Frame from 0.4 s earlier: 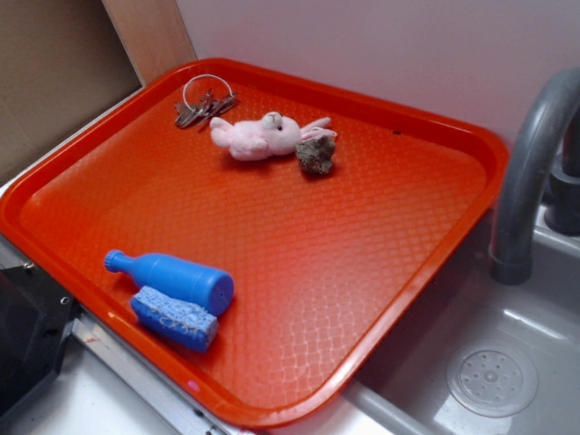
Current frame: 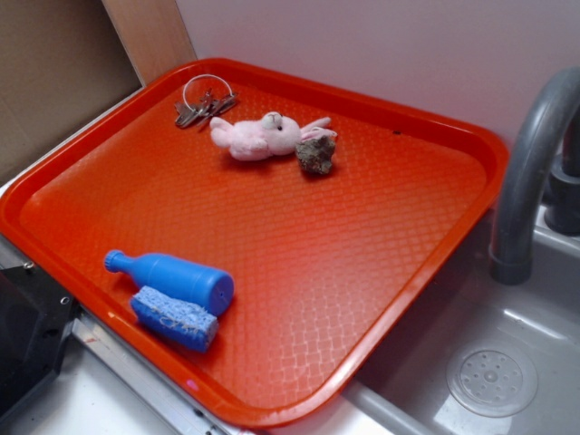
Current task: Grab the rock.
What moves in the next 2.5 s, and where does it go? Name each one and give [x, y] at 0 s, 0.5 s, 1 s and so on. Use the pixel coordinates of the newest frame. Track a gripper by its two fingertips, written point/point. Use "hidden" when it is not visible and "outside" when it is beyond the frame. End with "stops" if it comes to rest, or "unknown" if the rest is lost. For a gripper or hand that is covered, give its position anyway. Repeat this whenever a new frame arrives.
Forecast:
robot's right gripper: outside [56, 54]/[130, 52] [206, 114]/[280, 105] [274, 126]/[344, 116] [306, 148]/[371, 145] [309, 163]/[365, 165]

